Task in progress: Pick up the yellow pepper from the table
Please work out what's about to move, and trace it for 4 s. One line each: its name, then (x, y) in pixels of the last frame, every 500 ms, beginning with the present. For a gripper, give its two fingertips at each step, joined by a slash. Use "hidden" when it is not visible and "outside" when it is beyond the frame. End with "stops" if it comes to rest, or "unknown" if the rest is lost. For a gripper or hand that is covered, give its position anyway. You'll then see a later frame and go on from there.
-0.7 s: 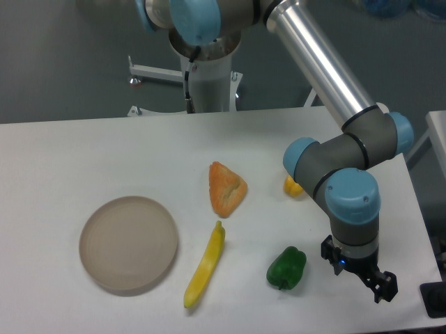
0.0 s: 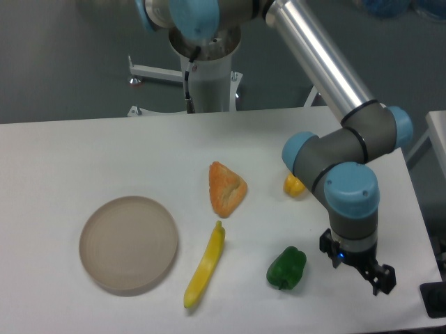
yellow pepper: (298, 181) (298, 181) (298, 181) (298, 181) (298, 181) (299, 184) (302, 189) (304, 195) (306, 198)
black robot gripper: (335, 265)/(376, 293) (318, 228)/(355, 254) (301, 190)/(335, 215) (288, 162)/(319, 185) (287, 162)/(318, 186) (289, 166)/(317, 188) (294, 174)/(318, 193) (299, 182)/(319, 198) (302, 186)/(320, 200)

